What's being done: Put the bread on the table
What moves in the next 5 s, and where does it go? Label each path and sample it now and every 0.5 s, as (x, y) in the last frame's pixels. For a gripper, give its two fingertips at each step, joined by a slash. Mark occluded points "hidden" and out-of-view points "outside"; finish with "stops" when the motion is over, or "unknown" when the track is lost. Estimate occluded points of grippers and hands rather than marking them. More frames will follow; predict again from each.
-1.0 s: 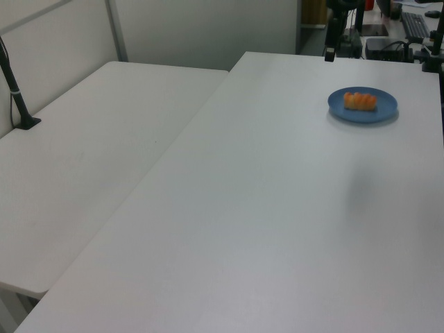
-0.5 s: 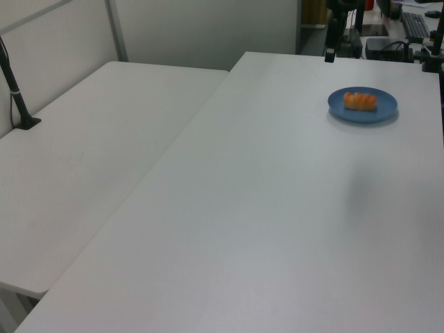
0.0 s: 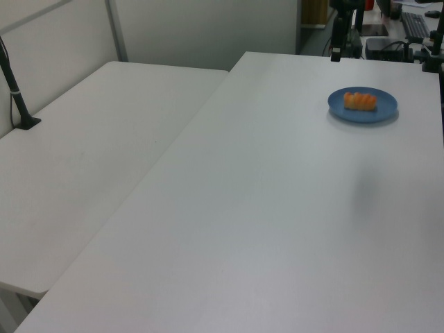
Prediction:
golden bread roll: (360, 101) (360, 101) (360, 101) (360, 101) (360, 101) (360, 101) (360, 101) (359, 98) (355, 76) (325, 59) (282, 87)
gripper: (340, 50)/(335, 62) (349, 44)/(344, 55) (367, 40)/(364, 50) (371, 54)/(367, 66) (369, 72)/(364, 85) (365, 84)/(360, 98) (363, 97)/(359, 109) (362, 102)/(360, 108) (358, 80)/(356, 86) (328, 58)/(327, 64) (286, 88)/(284, 94)

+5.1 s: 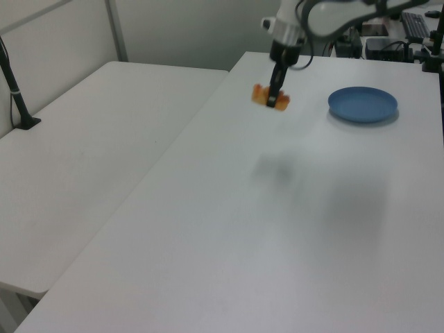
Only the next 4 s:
golden bread roll: (271, 98) (246, 140) (243, 151) (238, 159) stops
gripper: (272, 102)/(270, 107) (247, 145)/(244, 152) (245, 152)/(242, 160) (242, 134)/(236, 150) (267, 85)/(256, 97) (331, 43)/(314, 51) (371, 37)/(354, 46) (351, 43)/(339, 53) (333, 48)/(323, 59)

